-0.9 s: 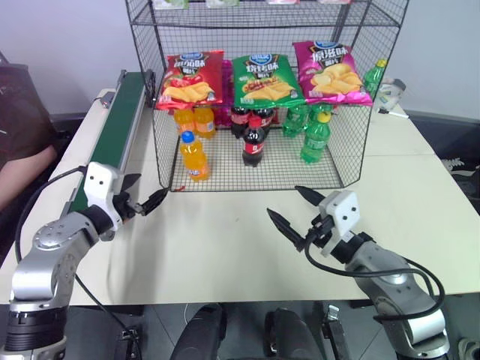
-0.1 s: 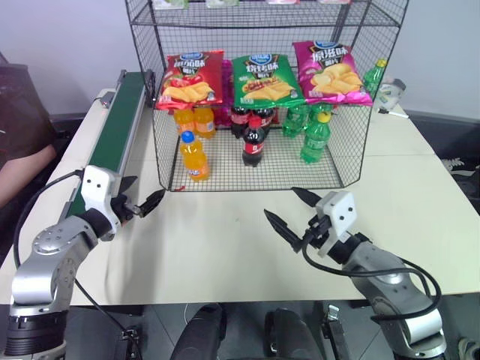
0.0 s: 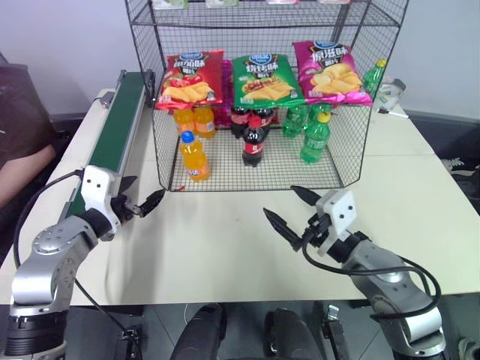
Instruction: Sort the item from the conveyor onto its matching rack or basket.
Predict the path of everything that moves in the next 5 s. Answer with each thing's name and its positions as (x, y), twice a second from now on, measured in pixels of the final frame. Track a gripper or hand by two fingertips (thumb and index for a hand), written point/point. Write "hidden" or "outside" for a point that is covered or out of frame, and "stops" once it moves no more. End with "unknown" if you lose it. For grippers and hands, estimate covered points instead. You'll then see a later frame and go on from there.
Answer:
orange soda bottle: (194, 158) (194, 158) (194, 158) (180, 155) (118, 101) (102, 74) (108, 83) (103, 96) (96, 111) (85, 133) (75, 153)
left gripper: (138, 176)/(166, 189) (127, 174)/(158, 185) (127, 174)/(158, 184) (130, 175)/(161, 184) (133, 175)/(162, 184) (134, 172)/(164, 182) (103, 169)/(142, 174) (66, 173)/(112, 171) (52, 170)/(99, 167) (52, 169)/(100, 165) (42, 167)/(88, 161)
right gripper: (263, 207)/(290, 186) (262, 206)/(289, 184) (261, 205)/(288, 184) (260, 203)/(287, 181) (259, 202)/(286, 180) (258, 202)/(285, 180) (256, 201)/(283, 178) (253, 200)/(279, 177) stops
human hand: outside outside (163, 148)/(178, 155) (157, 144)/(172, 140) (97, 82)/(112, 76) (83, 54)/(96, 49) outside outside outside outside outside

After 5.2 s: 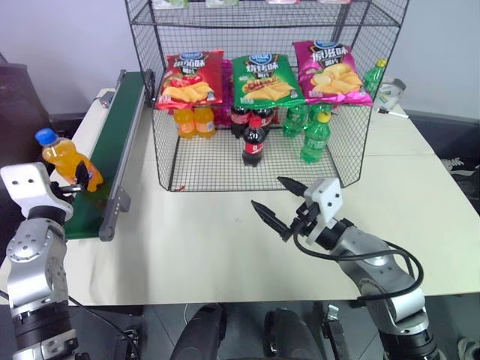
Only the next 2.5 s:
orange soda bottle: (71, 161) (77, 164) (107, 130) (193, 154) (199, 152) (198, 156)
left gripper: (36, 166)/(82, 160) (52, 155)/(91, 149) (81, 126)/(123, 120) (179, 146)/(205, 144) (185, 142)/(209, 141) (182, 142)/(210, 140)
right gripper: (251, 200)/(277, 177) (251, 200)/(277, 177) (251, 200)/(277, 178) (257, 200)/(283, 179) (264, 199)/(292, 179) (263, 196)/(292, 176)

